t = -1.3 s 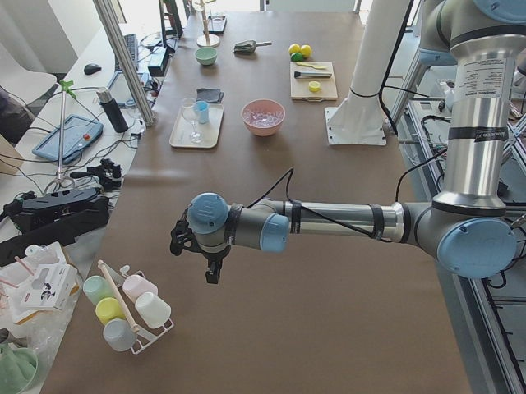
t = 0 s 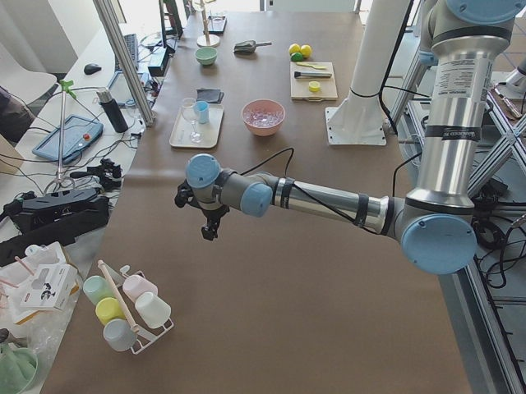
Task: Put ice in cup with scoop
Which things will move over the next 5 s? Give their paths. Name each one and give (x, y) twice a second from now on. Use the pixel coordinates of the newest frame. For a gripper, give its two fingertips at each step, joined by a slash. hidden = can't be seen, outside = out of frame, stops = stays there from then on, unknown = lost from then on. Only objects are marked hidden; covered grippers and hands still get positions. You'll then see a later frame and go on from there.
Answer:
robot's left gripper: (215, 234)/(227, 211) (223, 187)/(240, 170) (240, 166)/(259, 156) (249, 155)/(268, 149) (254, 151)/(273, 147) (260, 147)/(279, 144) (258, 143)/(277, 141) (256, 139)/(274, 140) stops
robot's right gripper: (273, 9)/(273, 3) (270, 16)/(272, 10) (267, 25)/(268, 19) (267, 33)/(269, 27) (267, 39)/(269, 32) (268, 45)/(269, 38) (266, 49)/(267, 42) (267, 50)/(268, 45) stops

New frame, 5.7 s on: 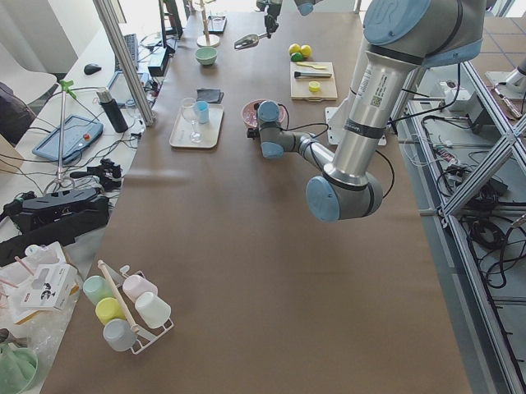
metal scoop: (249, 41) (247, 41) (246, 41) (253, 51) (260, 61) (263, 71) (264, 81) (263, 89) (263, 96) (264, 100) (264, 102)
robot's right gripper: (270, 41)/(268, 40) (270, 33)/(268, 32) (264, 30)/(261, 28) (269, 35)/(265, 33) (272, 42)/(268, 40) (273, 47)/(269, 46) (272, 55)/(268, 54) (271, 62)/(267, 62) (271, 72)/(267, 71) (272, 78)/(267, 77) (272, 80)/(268, 79)

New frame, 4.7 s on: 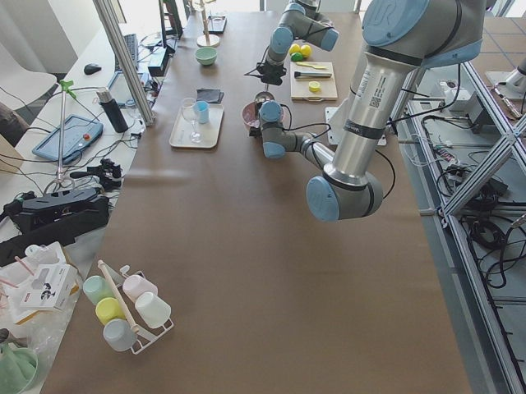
metal scoop: (265, 102) (264, 103) (263, 104) (263, 106) (263, 108) (262, 109) (261, 110) (259, 108) (257, 105) (253, 98) (246, 91)
robot's right gripper: (272, 79)/(267, 78) (272, 81)/(268, 81) (271, 87)/(267, 86) (272, 93)/(268, 92) (275, 94)/(271, 93) (274, 97)/(270, 95) (273, 99)/(269, 98) (274, 99)/(270, 97) (272, 94)/(268, 93) (270, 90)/(267, 90) (266, 80)/(262, 80)

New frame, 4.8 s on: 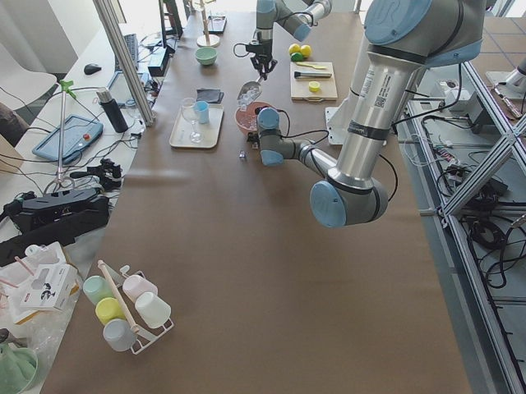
metal scoop: (250, 93) (238, 86) (226, 80) (214, 74) (208, 79) (210, 81) (212, 83) stops
robot's left gripper: (255, 141)/(273, 141) (250, 143)/(269, 143) (245, 144)/(265, 143) (244, 138)/(264, 138) (232, 149)/(253, 145) (221, 185)/(242, 173) (211, 216)/(229, 197) (200, 261)/(215, 235) (207, 280)/(220, 251) stops
robot's right gripper: (267, 84)/(264, 83) (261, 74)/(257, 73) (249, 65)/(246, 63) (239, 67)/(237, 65) (232, 73)/(230, 71) (231, 76)/(229, 74) (234, 75)/(231, 74) (235, 74)/(232, 72) (237, 72)/(234, 70) (237, 69)/(234, 68) (235, 68)/(232, 66)

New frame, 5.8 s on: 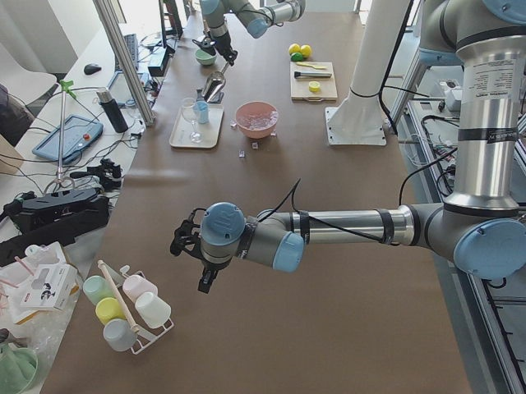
metal scoop: (215, 84) (224, 58) (232, 36) (235, 31) (238, 26) (241, 35) (244, 44) (245, 46) (246, 47) stops
robot's left gripper: (207, 283)/(219, 254) (208, 284)/(220, 255) (207, 287)/(219, 258) (207, 290)/(218, 259) (211, 281)/(219, 250) (212, 276)/(220, 246) (213, 276)/(222, 246) (213, 277)/(222, 247) (213, 274)/(222, 245) stops
robot's right gripper: (235, 66)/(232, 64) (246, 48)/(243, 47) (255, 30)/(254, 29) (260, 25)/(259, 23) (260, 27)/(260, 26) (260, 39)/(260, 38) (263, 45)/(264, 43) (265, 47)/(266, 46) (266, 48)/(267, 46) (267, 45)/(268, 39) (265, 24)/(266, 19)

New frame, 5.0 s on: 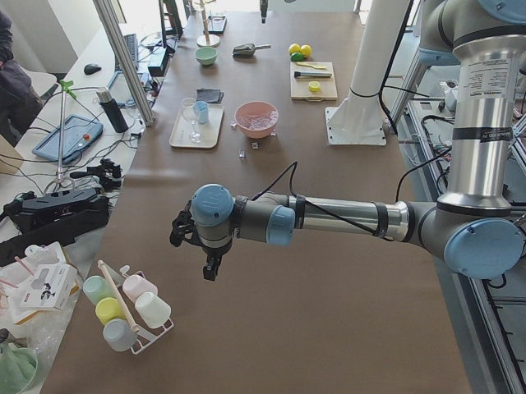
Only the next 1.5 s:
robot's right gripper: (265, 25)/(266, 19) (270, 11)/(271, 6) (274, 8)/(275, 3) (276, 8)/(276, 3)

